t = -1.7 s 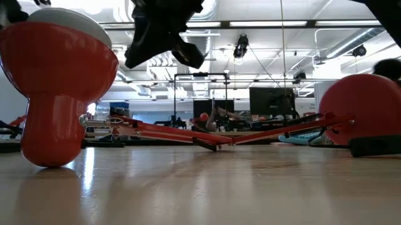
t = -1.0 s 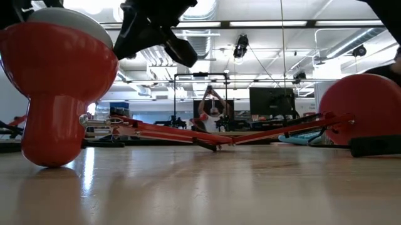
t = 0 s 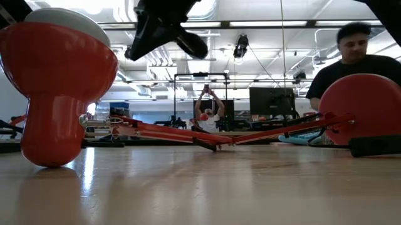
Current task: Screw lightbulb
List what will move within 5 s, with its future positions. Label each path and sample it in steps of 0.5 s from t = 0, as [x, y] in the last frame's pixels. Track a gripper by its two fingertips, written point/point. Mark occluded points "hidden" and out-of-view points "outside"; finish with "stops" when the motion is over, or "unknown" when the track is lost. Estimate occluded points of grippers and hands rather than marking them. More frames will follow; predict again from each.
robot's left gripper: outside [24, 35]/[24, 35] [29, 54]/[29, 54] outside [3, 32]/[3, 32] [33, 62]/[33, 62] outside [8, 31]/[8, 31] [25, 58]/[25, 58] outside [22, 31]/[22, 31]
robot's right gripper: [132, 60]/[132, 60] [115, 62]/[115, 62] [108, 51]/[108, 51] [117, 51]/[117, 51] [104, 69]/[104, 69] [103, 60]/[103, 60] [122, 64]/[122, 64] [107, 58]/[107, 58] [103, 45]/[103, 45] [107, 38]/[107, 38] [109, 70]/[109, 70]

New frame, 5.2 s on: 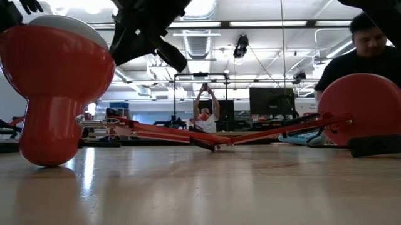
white lightbulb: [65, 44] [55, 43] [60, 45] [59, 44] [58, 44] [58, 44] [57, 45] [57, 47] [58, 48] stops
robot's left gripper: [23, 38]/[23, 38] [34, 67]/[34, 67] [11, 32]/[11, 32] [15, 43]/[15, 43] [24, 63]/[24, 63] outside [14, 47]/[14, 47] [34, 65]/[34, 65] outside [22, 52]/[22, 52] [29, 66]/[29, 66]
robot's right gripper: [106, 67]/[106, 67] [100, 44]/[100, 44] [113, 64]/[113, 64] [104, 57]/[104, 57] [92, 39]/[92, 39] [109, 55]/[109, 55] [100, 60]/[100, 60] [84, 30]/[84, 30] [111, 55]/[111, 55] [104, 57]/[104, 57] [86, 28]/[86, 28]

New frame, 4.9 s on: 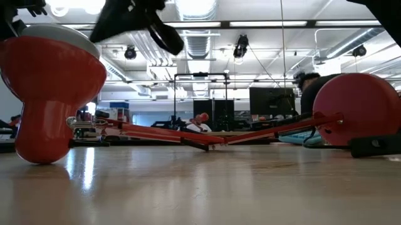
red articulated desk lamp: [190, 112] [190, 112] [190, 112] [200, 114] [200, 114] [198, 113] [187, 109] stops
white lightbulb: [58, 50] [58, 50] [56, 49] [66, 59] [66, 59] [63, 55] [43, 38] stops
robot's left gripper: [29, 65]/[29, 65] outside [14, 48]/[14, 48] [34, 70]/[34, 70] [21, 55]/[21, 55] [39, 66]/[39, 66] [45, 76]/[45, 76] [24, 69]/[24, 69] outside outside outside
robot's right gripper: [93, 40]/[93, 40] [100, 44]/[100, 44] [98, 66]/[98, 66] [90, 43]/[90, 43] [111, 68]/[111, 68] [103, 66]/[103, 66] [106, 32]/[106, 32] outside [88, 8]/[88, 8] [157, 32]/[159, 43] [153, 115]/[146, 120]

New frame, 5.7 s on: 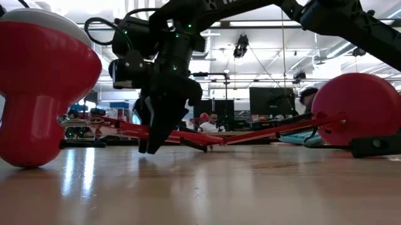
red articulated desk lamp: [187, 109] [204, 94] [220, 79] [212, 71] [171, 73] [152, 72] stops
black power cord with inline switch: [375, 146] [353, 146] [330, 147] [294, 146] [249, 145] [242, 145] stops
robot's left gripper: outside outside outside [17, 58]/[17, 58] [17, 57]/[17, 57] [17, 57]/[17, 57] [16, 57]/[16, 57] [20, 50]/[20, 50] [46, 25]/[46, 25] [53, 15]/[53, 15] outside
robot's right gripper: [151, 155]/[141, 154] [142, 140]/[138, 141] [143, 48]/[142, 52] [145, 6]/[147, 9] outside outside outside outside outside/[148, 3] outside/[140, 4] outside/[135, 5]

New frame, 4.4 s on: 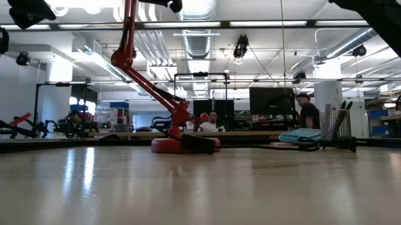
red articulated desk lamp: [153, 73] [153, 73] [153, 73] [153, 72] [160, 72] [171, 72] [190, 85] [212, 104] [223, 111] [228, 114] [213, 100]
black power cord with inline switch: [243, 146] [243, 146] [243, 146] [243, 146] [251, 145] [264, 145] [278, 145] [289, 145] [293, 145] stops
robot's left gripper: [53, 20]/[53, 20] outside outside outside outside outside outside [37, 37]/[36, 33] [58, 95]/[56, 83] [67, 122]/[65, 105] [80, 116]/[78, 105]
robot's right gripper: outside outside/[138, 2] outside/[129, 7] [123, 1]/[124, 2] [132, 2]/[133, 2] [144, 28]/[145, 28] [146, 70]/[147, 70] [162, 106]/[162, 105] [162, 115]/[162, 115] [165, 122]/[165, 121] [151, 108]/[152, 107]

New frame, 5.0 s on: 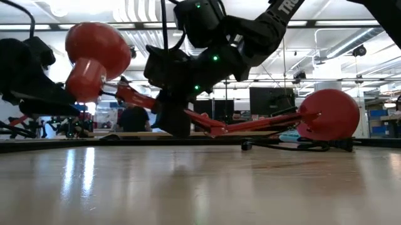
red articulated desk lamp: [213, 100] [214, 101] [213, 99] [209, 96] [211, 97] [216, 105] [220, 113] [223, 119] [225, 120] stops
white lightbulb: hidden hidden [103, 45] [97, 37] [99, 37] [103, 49] [111, 63] [118, 76] [121, 79] [124, 83] [124, 83]
black power cord with inline switch: [294, 146] [297, 146] [297, 146] [297, 146] [297, 145] [300, 145] [303, 145] stops
robot's left gripper: [80, 116]/[78, 105] [88, 101]/[86, 79] [98, 90]/[100, 73] [101, 80]/[102, 63] [103, 82]/[105, 70] [103, 106]/[104, 104] [100, 126]/[97, 131] [85, 154]/[74, 166] [79, 134]/[68, 138] [62, 47]/[58, 32] [83, 47]/[83, 47]
robot's right gripper: [151, 108]/[152, 107] [156, 111]/[156, 110] [153, 107]/[153, 106] [149, 105]/[150, 102] [130, 99]/[137, 87] [149, 91]/[166, 96] [164, 89]/[177, 98] [154, 72]/[167, 86] [158, 42]/[171, 61] [164, 25]/[172, 40] [165, 55]/[165, 55]

